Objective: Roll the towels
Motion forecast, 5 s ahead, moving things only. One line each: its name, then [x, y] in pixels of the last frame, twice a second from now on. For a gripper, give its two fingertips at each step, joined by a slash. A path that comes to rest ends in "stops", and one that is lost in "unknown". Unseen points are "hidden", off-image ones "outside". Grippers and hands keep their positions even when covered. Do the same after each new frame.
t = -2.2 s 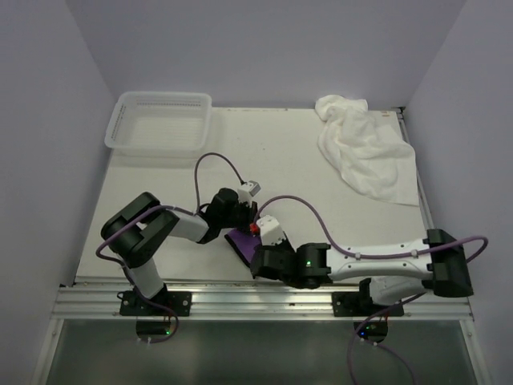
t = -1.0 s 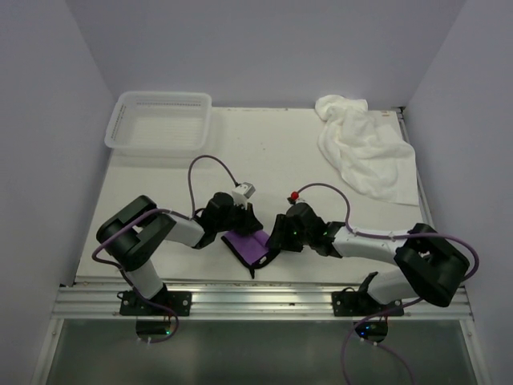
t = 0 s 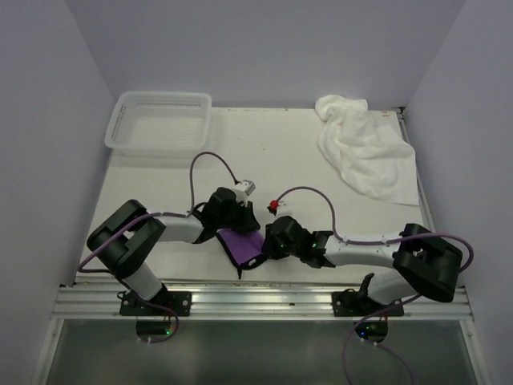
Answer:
purple towel with black trim: [242, 248] [237, 252] [232, 258] [232, 258] [230, 258] [229, 258] [228, 256] [233, 254] [237, 250] [240, 247] [238, 246]
robot's left gripper: [257, 225]/[259, 225] [251, 216]/[254, 217] [246, 214]/[253, 215] [233, 233]/[245, 235] [228, 240]/[238, 241] [227, 236]/[239, 237] [229, 234]/[243, 234] [239, 231]/[240, 231] [242, 225]/[242, 225] [245, 219]/[245, 219] [244, 220]/[244, 220]
robot's right gripper: [263, 250]/[265, 249] [263, 254]/[265, 253] [258, 259]/[260, 257] [260, 258]/[263, 256] [258, 258]/[260, 257] [254, 260]/[257, 258] [253, 260]/[255, 258] [250, 261]/[253, 259] [250, 259]/[252, 257] stops

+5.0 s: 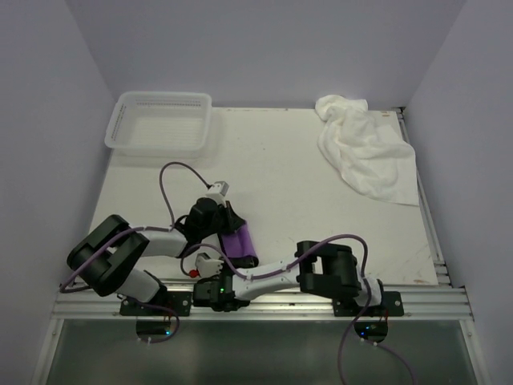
purple towel with black trim: [238, 245] [234, 247] [232, 248] [232, 250] [233, 252] [234, 255] [235, 257] [234, 259] [233, 259] stops
robot's left gripper: [243, 220]/[243, 220] [237, 223]/[237, 223] [223, 226]/[232, 226] [222, 214]/[233, 215] [240, 234]/[249, 237] [240, 235]/[249, 237] [241, 234]/[249, 235] [241, 233]/[249, 234] [239, 234]/[247, 235] [239, 234]/[247, 236] [240, 231]/[250, 233]
robot's right gripper: [248, 259]/[249, 257] [244, 264]/[244, 261] [244, 265]/[244, 262] [244, 265]/[244, 262] [244, 265]/[244, 262] [245, 267]/[245, 261] [244, 279]/[250, 269] [246, 261]/[258, 253] [242, 259]/[254, 256] [239, 262]/[248, 260] [241, 263]/[242, 263]

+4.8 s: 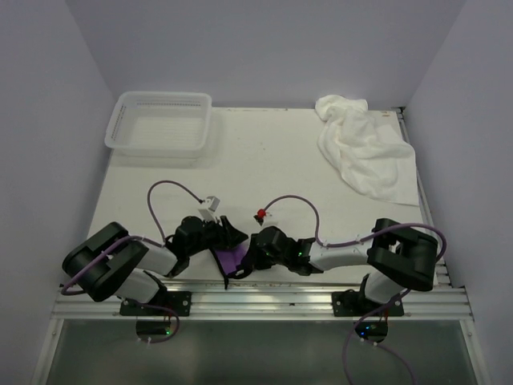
purple towel with black trim: [232, 260] [226, 257] [229, 250] [229, 250] [227, 258] stops
robot's left gripper: [238, 234]/[247, 235] [240, 227]/[251, 228] [238, 218]/[250, 218] [237, 218]/[250, 217] [231, 234]/[243, 233] [229, 241]/[240, 239] stops
robot's right gripper: [243, 263]/[244, 262] [239, 266]/[240, 266] [245, 264]/[245, 263] [242, 259]/[242, 258] [238, 264]/[239, 263] [239, 265]/[239, 265] [238, 271]/[242, 261] [243, 283]/[254, 267] [235, 261]/[251, 251] [237, 258]/[248, 255] [234, 268]/[238, 266]

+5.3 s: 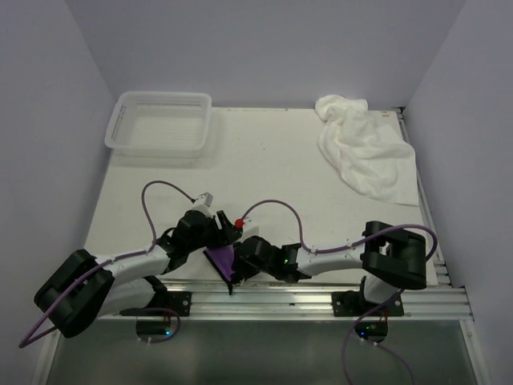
purple towel with black trim: [225, 261] [225, 259] [227, 249] [227, 245] [228, 245] [229, 245] [231, 247] [235, 250] [231, 251] stops
robot's left gripper: [228, 235]/[241, 232] [224, 211]/[240, 208] [220, 214]/[237, 213] [210, 221]/[228, 219] [210, 238]/[231, 233] [211, 236]/[232, 229] [213, 241]/[233, 233] [215, 245]/[236, 237] [213, 246]/[237, 240] [218, 241]/[232, 238] [224, 238]/[230, 237]
robot's right gripper: [233, 268]/[237, 266] [234, 265]/[237, 263] [230, 250]/[233, 248] [230, 248]/[233, 245] [231, 248]/[234, 246] [231, 250]/[233, 248] [234, 254]/[236, 252] [237, 256]/[239, 253] [231, 256]/[233, 254] [230, 255]/[232, 253] [229, 256]/[235, 250]

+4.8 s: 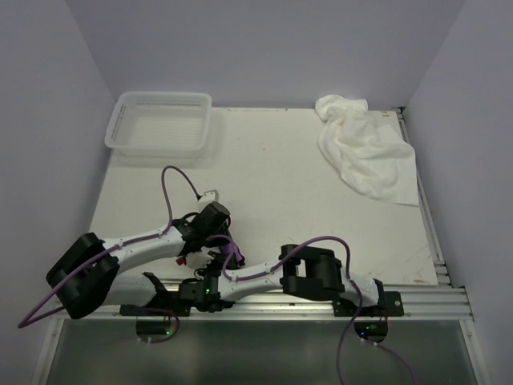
purple towel with black trim: [229, 249] [233, 247] [231, 248] [228, 248] [225, 242] [220, 216] [201, 148] [170, 118] [186, 137] stops
robot's left gripper: [222, 240]/[230, 238] [229, 240]/[235, 240] [231, 239]/[236, 238] [229, 236]/[234, 236] [215, 227]/[220, 227] [215, 199]/[220, 199] [193, 133]/[198, 132] [158, 108]/[162, 105] [177, 131]/[180, 129] [174, 135]/[184, 127] [172, 136]/[188, 124]
robot's right gripper: [230, 255]/[232, 253] [238, 261]/[247, 251] [246, 276]/[259, 262] [244, 288]/[259, 273] [255, 277]/[273, 263] [270, 249]/[290, 242] [277, 244]/[297, 237] [282, 238]/[303, 233] [280, 238]/[300, 233] [278, 234]/[298, 231] [277, 232]/[299, 228]

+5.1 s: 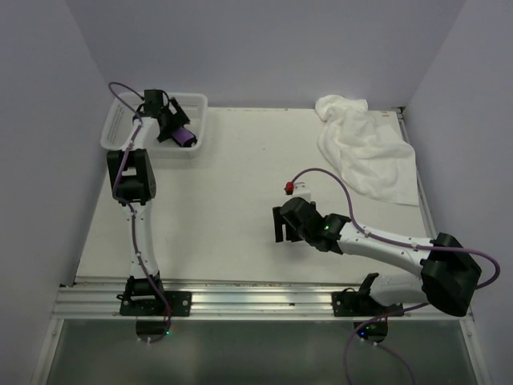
white towel: [367, 151] [367, 151] [367, 151] [367, 151] [363, 152] [309, 200] [278, 231] [280, 233] [277, 229] [268, 217] [267, 213]
robot's left gripper: [171, 136]/[188, 123] [166, 127]/[185, 114] [146, 123]/[170, 111] [192, 149]/[219, 146] [189, 176]/[214, 175] [185, 184]/[210, 184] [199, 191]/[221, 191] [226, 216]/[247, 220] [236, 215]/[236, 215] [209, 216]/[210, 216] [192, 203]/[217, 197]
robot's right gripper: [276, 231]/[298, 227] [275, 229]/[297, 224] [284, 172]/[307, 173] [319, 150]/[339, 152] [330, 167]/[330, 167] [261, 255]/[261, 255] [285, 244]/[299, 242] [320, 252]/[334, 255] [310, 246]/[312, 247] [320, 207]/[321, 207] [313, 204]/[320, 209]

